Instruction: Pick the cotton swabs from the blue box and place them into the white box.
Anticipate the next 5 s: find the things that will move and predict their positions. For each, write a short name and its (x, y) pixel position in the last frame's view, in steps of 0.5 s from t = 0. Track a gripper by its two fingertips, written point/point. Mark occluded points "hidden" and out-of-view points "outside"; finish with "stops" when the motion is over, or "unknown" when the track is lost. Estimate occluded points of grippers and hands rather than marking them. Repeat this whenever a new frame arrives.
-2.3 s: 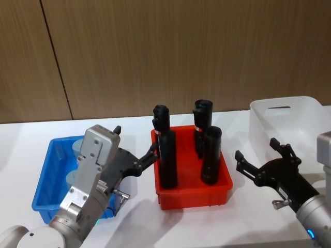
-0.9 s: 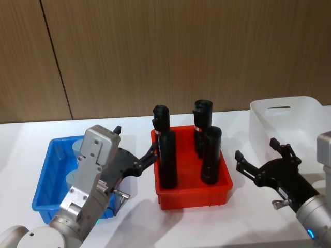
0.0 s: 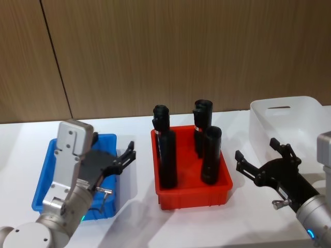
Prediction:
cotton swab jar with blue lid: hidden hidden (79, 185) (79, 185) (79, 185) (79, 185) (79, 183) (81, 174) (97, 146) (120, 133) (139, 131)
robot's left gripper: (97, 137)/(131, 147) (80, 147)/(113, 153) (69, 159)/(102, 162) (62, 172)/(94, 173) (61, 175)/(92, 176) (65, 173)/(91, 174) (67, 175)/(87, 175) (69, 160)/(90, 161) (85, 130)/(105, 134) (109, 114)/(128, 120) (145, 108)/(163, 116)

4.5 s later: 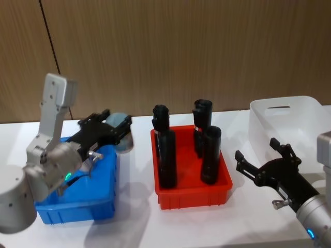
cotton swab jar with blue lid: (120, 133) (139, 131) (158, 129) (177, 127) stops
robot's left gripper: (109, 114)/(128, 120) (145, 108)/(163, 116) (165, 105)/(182, 114) (171, 104)/(187, 113) stops
robot's right gripper: (238, 156)/(271, 144) (238, 156)/(271, 144) (238, 156)/(271, 144) (231, 159)/(262, 145) (216, 162)/(244, 148) (203, 153)/(230, 141) (194, 150)/(220, 138) (184, 150)/(209, 136) (176, 147)/(201, 133) (168, 144)/(193, 130) (163, 143)/(188, 128)

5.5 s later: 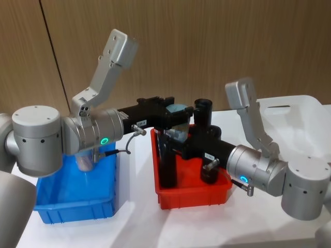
cotton swab jar with blue lid: (177, 126) (177, 125) (177, 124) (189, 121) (214, 113) (243, 103) (270, 101) (292, 106) (300, 134) (307, 169) (312, 175)
robot's right gripper: (163, 139)/(180, 129) (163, 137)/(179, 127) (164, 136)/(179, 126) (174, 133)/(190, 124) (201, 124)/(218, 118) (229, 111)/(246, 106) (260, 104)/(279, 100) (280, 114)/(299, 112) (287, 126)/(306, 124) (285, 129)/(315, 127) (286, 127)/(316, 124)

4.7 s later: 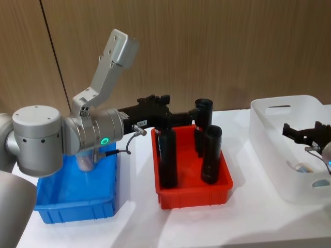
robot's left gripper: (168, 101)/(194, 116) (168, 101)/(194, 116) (167, 102)/(193, 116) (153, 110)/(181, 126) (138, 119)/(168, 135) (124, 128)/(157, 144) (120, 131)/(153, 146) stops
robot's right gripper: (286, 128)/(315, 126) (286, 126)/(316, 124) (286, 126)/(316, 123) (276, 132)/(306, 127) (262, 140)/(293, 133) (245, 151)/(277, 140) (237, 156)/(271, 144) (237, 156)/(270, 144) (231, 157)/(262, 144) (222, 158)/(249, 146) (217, 155)/(241, 144)

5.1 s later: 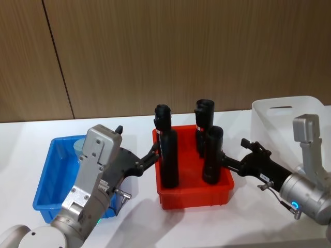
black roll of trash bags: (211, 155) (211, 155) (211, 155) (211, 155) (210, 153) (214, 141) (238, 122) (263, 103) (287, 91) (304, 110) (300, 142)
robot's right gripper: (217, 155)/(240, 143) (211, 154)/(233, 143) (204, 153)/(225, 141) (199, 148)/(216, 138) (200, 142)/(211, 136) (204, 130)/(214, 125) (221, 103)/(231, 99) (251, 79)/(263, 76) (282, 77)/(294, 74) (300, 91)/(312, 89) (303, 102)/(324, 99)

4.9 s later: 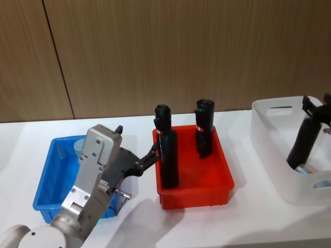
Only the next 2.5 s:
black roll of trash bags: (305, 143) (282, 140) (281, 146) stops
robot's right gripper: (304, 100)/(322, 98) (300, 105)/(330, 102) stops

